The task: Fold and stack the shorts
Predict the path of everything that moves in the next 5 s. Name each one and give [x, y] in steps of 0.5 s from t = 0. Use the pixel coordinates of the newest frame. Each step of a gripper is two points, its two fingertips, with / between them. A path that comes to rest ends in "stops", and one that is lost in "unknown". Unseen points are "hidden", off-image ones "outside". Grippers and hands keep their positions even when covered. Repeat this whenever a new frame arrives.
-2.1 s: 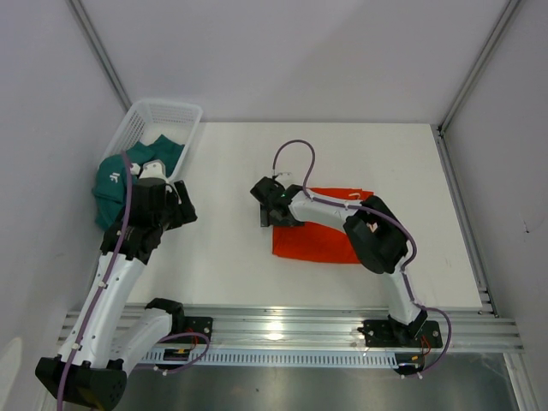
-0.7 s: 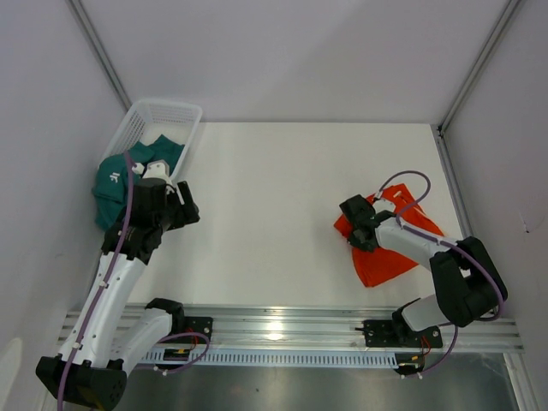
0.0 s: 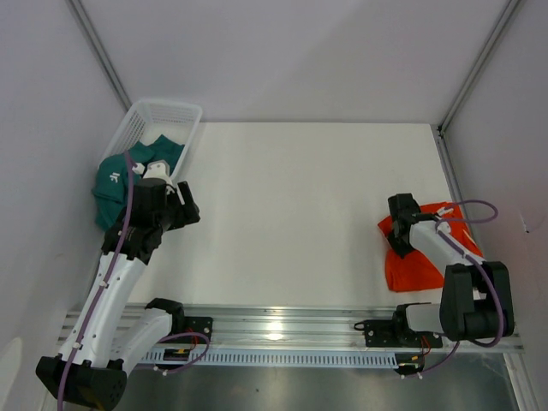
teal drawstring shorts: [133, 182] [133, 182] [133, 182] [133, 182] [133, 182] [133, 182] [132, 181] [143, 164] [170, 147] [211, 177] [249, 202]
robot's left gripper: [173, 215]/[197, 209] [173, 214]/[197, 208] [173, 215]/[197, 209] [164, 202]/[186, 191] [132, 236]/[141, 212] [123, 250]/[127, 226] [125, 238]/[125, 238] [134, 180]/[134, 180] [148, 64]/[148, 64] [164, 82]/[164, 82] [235, 121]/[235, 121]
robot's right gripper: [398, 249]/[398, 249] [407, 243]/[409, 249] [369, 208]/[390, 225] [315, 207]/[342, 209] [306, 222]/[332, 222] [306, 224]/[332, 224] [308, 223]/[334, 223] [309, 222]/[334, 222] [308, 220]/[334, 220] [310, 216]/[334, 215] [316, 213]/[339, 212]

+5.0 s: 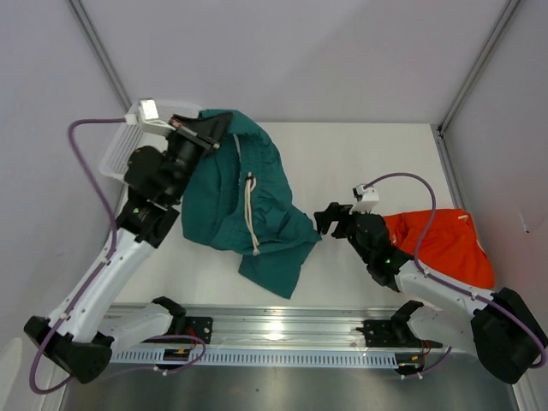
teal drawstring shorts: [248, 204] [250, 189] [247, 189] [247, 196] [247, 203] [245, 203] [236, 210] [228, 223] [253, 221] [259, 212] [259, 212]
robot's left gripper: [230, 112]/[230, 112] [232, 142]/[232, 142] [229, 152]/[229, 152] [222, 157]/[222, 157] [217, 162]/[217, 162] [212, 158]/[212, 158] [196, 159]/[196, 159] [189, 153]/[189, 153] [234, 125]/[250, 99] [229, 157]/[256, 146] [232, 213]/[261, 211]
robot's right gripper: [315, 213]/[339, 212] [287, 223]/[310, 214] [245, 230]/[268, 220] [221, 226]/[246, 215] [248, 220]/[250, 219] [277, 214]/[278, 214] [283, 220]/[284, 220] [293, 210]/[294, 209] [322, 163]/[338, 170] [307, 165]/[323, 167] [313, 159]/[326, 159]

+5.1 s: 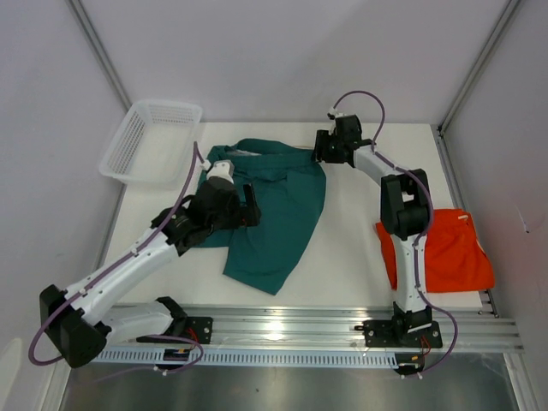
teal drawstring shorts: [259, 212] [259, 210] [271, 202] [275, 196] [271, 195] [271, 195] [273, 200] [278, 206] [280, 208] [277, 214] [276, 216]
robot's left gripper: [230, 215]/[259, 213] [224, 222]/[253, 220] [256, 242]/[284, 252] [269, 265]/[289, 283] [260, 257]/[278, 271] [243, 258]/[257, 267] [252, 271]/[252, 271] [274, 244]/[274, 244] [239, 252]/[255, 248] [245, 247]/[267, 253] [249, 280]/[270, 295]
robot's right gripper: [313, 159]/[326, 159] [308, 157]/[315, 157] [332, 164]/[332, 164] [353, 176]/[353, 176] [352, 183]/[352, 183] stops

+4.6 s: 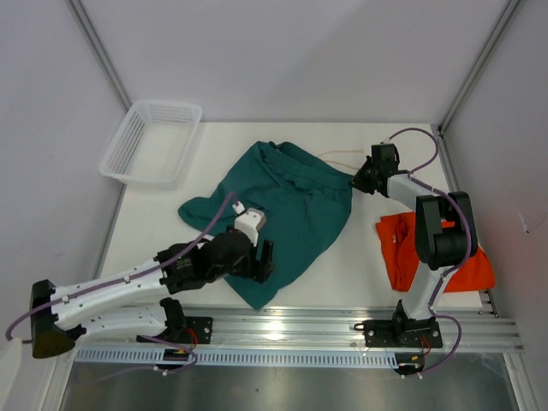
teal drawstring shorts: [276, 216] [276, 216] [276, 216] [276, 216] [276, 215] [276, 215] [298, 215] [314, 215] [301, 206] [293, 191] [288, 197]
robot's left gripper: [251, 255]/[274, 265] [245, 286]/[265, 301] [267, 301]/[279, 312] [256, 299]/[268, 309] [258, 299]/[266, 306] [265, 301]/[265, 301] [263, 272]/[263, 272] [159, 227]/[159, 227] [177, 211]/[177, 211] [162, 200]/[162, 200] [167, 190]/[167, 190]
robot's right gripper: [352, 183]/[352, 183] [352, 183]/[352, 183] [351, 183]/[351, 183] [351, 183]/[351, 183] [351, 183]/[351, 183] [351, 185]/[351, 185] [378, 142]/[378, 142] [433, 118]/[433, 118] [394, 112]/[394, 112] [410, 109]/[410, 109] [432, 128]/[432, 128]

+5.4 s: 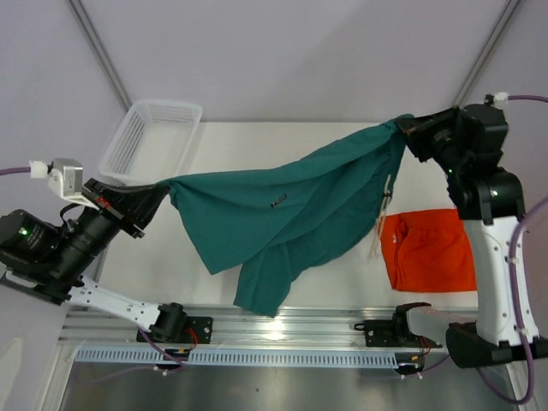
teal drawstring shorts: [283, 208] [263, 184] [273, 189] [282, 202] [289, 216] [295, 230] [295, 253] [289, 231] stops
robot's left gripper: [167, 184]/[167, 184] [140, 166]/[140, 166] [180, 146]/[180, 146] [179, 83]/[179, 83] [167, 110]/[167, 110] [132, 150]/[132, 150] [219, 173]/[219, 173] [185, 168]/[203, 151] [210, 184]/[235, 175] [205, 200]/[233, 193] [194, 197]/[215, 186]
robot's right gripper: [399, 121]/[399, 121] [385, 124]/[385, 124] [390, 112]/[390, 112] [389, 99]/[389, 99] [397, 94]/[397, 94] [433, 136]/[433, 136] [363, 173]/[363, 173] [326, 132]/[341, 151] [358, 153]/[376, 170] [354, 158]/[366, 166] [341, 151]/[352, 157]

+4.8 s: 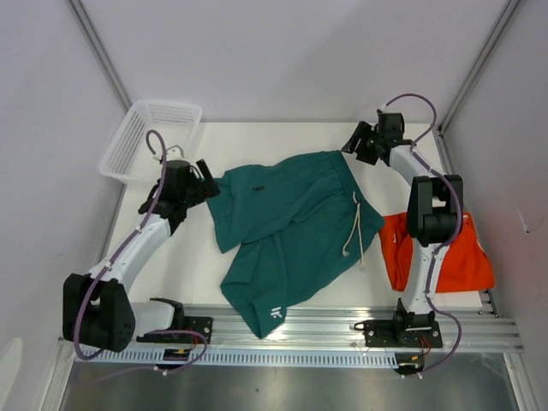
robot's left gripper: [191, 196]/[216, 185] [200, 196]/[219, 186] [196, 193]/[213, 183] [202, 208]/[215, 199] [205, 214]/[215, 207] [209, 223]/[218, 215] [216, 222]/[223, 215] [215, 229]/[222, 222] [218, 230]/[225, 224] [222, 226]/[226, 222] [229, 212]/[229, 212]
robot's right gripper: [344, 150]/[357, 157] [341, 153]/[349, 157] [336, 154]/[340, 156] [337, 160]/[337, 160] [337, 159]/[337, 159] stops

